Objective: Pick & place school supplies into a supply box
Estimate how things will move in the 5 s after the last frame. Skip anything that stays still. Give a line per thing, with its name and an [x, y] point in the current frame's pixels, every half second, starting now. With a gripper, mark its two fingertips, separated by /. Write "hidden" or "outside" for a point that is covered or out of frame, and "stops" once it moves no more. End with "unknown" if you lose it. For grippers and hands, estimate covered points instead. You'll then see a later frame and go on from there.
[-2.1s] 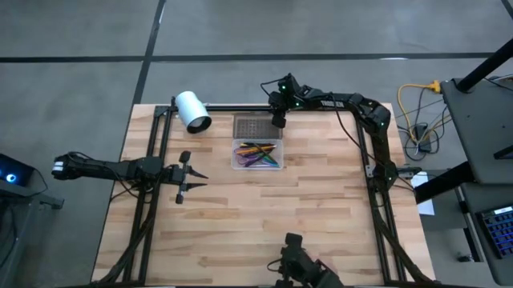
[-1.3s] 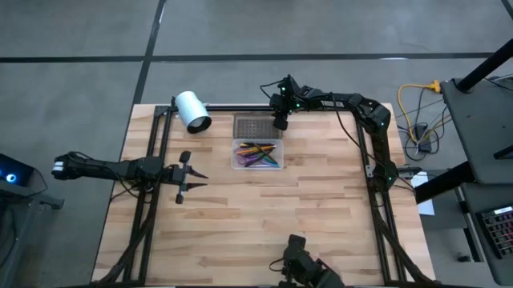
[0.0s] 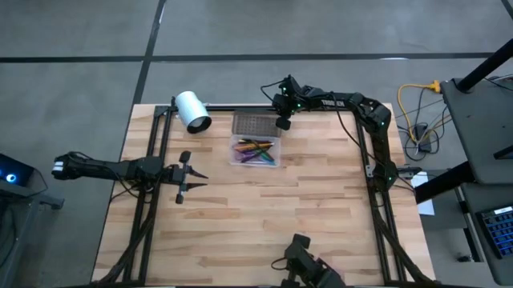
clear supply box with gray lid: [256, 139] [254, 141] [252, 142] [250, 144] [248, 147] [246, 150] [247, 149] [248, 149] [248, 147] [248, 142] [251, 138]
robot's right gripper: [276, 114]/[276, 114] [276, 115]/[276, 115] [272, 119]/[272, 119] [271, 119]/[271, 119] [270, 120]/[270, 120] [267, 124]/[267, 124] [269, 125]/[269, 125] [270, 123]/[270, 123] [270, 119]/[270, 119] [272, 116]/[272, 116] [274, 114]/[274, 114]

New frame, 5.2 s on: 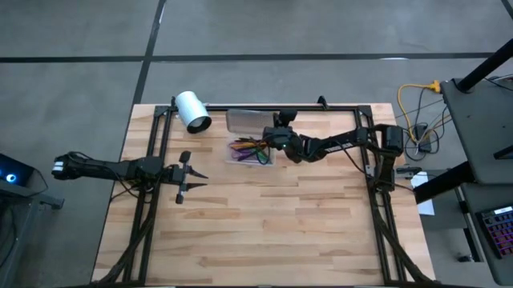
clear supply box with gray lid: [251, 138] [249, 142] [250, 145] [252, 149] [253, 153] [252, 157] [250, 160] [250, 163] [249, 167] [248, 174] [247, 179]
robot's right gripper: [274, 114]/[274, 114] [272, 118]/[272, 118] [273, 120]/[273, 120] [274, 125]/[274, 125] [276, 129]/[276, 129] [274, 136]/[274, 136] [273, 135]/[273, 135] [271, 137]/[271, 137] [269, 143]/[269, 143] [268, 148]/[268, 147] [267, 153]/[267, 153]

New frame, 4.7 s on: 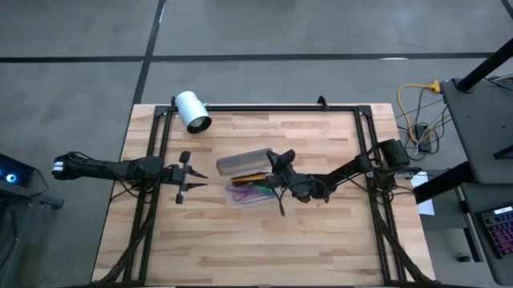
robot's left gripper: [208, 179]/[207, 184] [208, 179]/[207, 184] [208, 179]/[207, 184] [208, 177]/[207, 182] [203, 152]/[205, 156] [204, 146]/[206, 150] [210, 149]/[213, 153] [216, 151]/[218, 155] [221, 153]/[222, 157] stops
robot's right gripper: [267, 151]/[267, 151] [267, 153]/[267, 153] [266, 153]/[266, 153] [265, 153]/[265, 153] [265, 153]/[265, 153] [265, 153]/[265, 153] [265, 153]/[265, 153] [265, 153]/[265, 153] [265, 154]/[265, 153] [263, 161]/[264, 158] [262, 167]/[264, 163]

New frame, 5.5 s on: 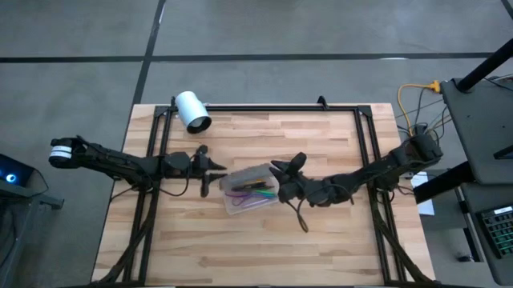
robot's left gripper: [227, 167]/[227, 171] [227, 182]/[226, 186] [227, 184]/[226, 189] [241, 188]/[240, 193] [245, 192]/[244, 197] [244, 193]/[243, 197] [242, 193]/[241, 197] [242, 191]/[242, 195] [243, 188]/[242, 192] [243, 187]/[242, 192] [243, 183]/[242, 188]
robot's right gripper: [270, 167]/[272, 161] [266, 181]/[266, 174] [267, 185]/[265, 178] [264, 186]/[263, 181] [267, 188]/[266, 184] [271, 186]/[270, 181] [269, 186]/[268, 182] [268, 183]/[267, 179] stops

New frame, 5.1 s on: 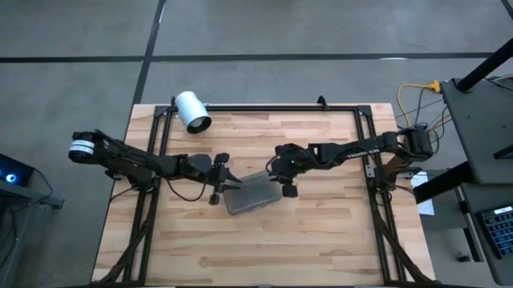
robot's left gripper: [242, 182]/[241, 186] [234, 176]/[233, 180] [216, 171]/[216, 176] [209, 168]/[208, 173] [208, 167]/[208, 171] [208, 167]/[208, 171] [208, 167]/[208, 171] [206, 166]/[206, 170] [200, 163]/[200, 168] stops
robot's right gripper: [269, 180]/[268, 176] [279, 178]/[279, 174] [286, 177]/[286, 174] [296, 171]/[296, 168] [310, 159]/[311, 155] [311, 153]/[312, 150] [322, 146]/[323, 142] [338, 143]/[338, 139] [352, 136]/[352, 132] [345, 135]/[346, 132] [337, 131]/[339, 128]

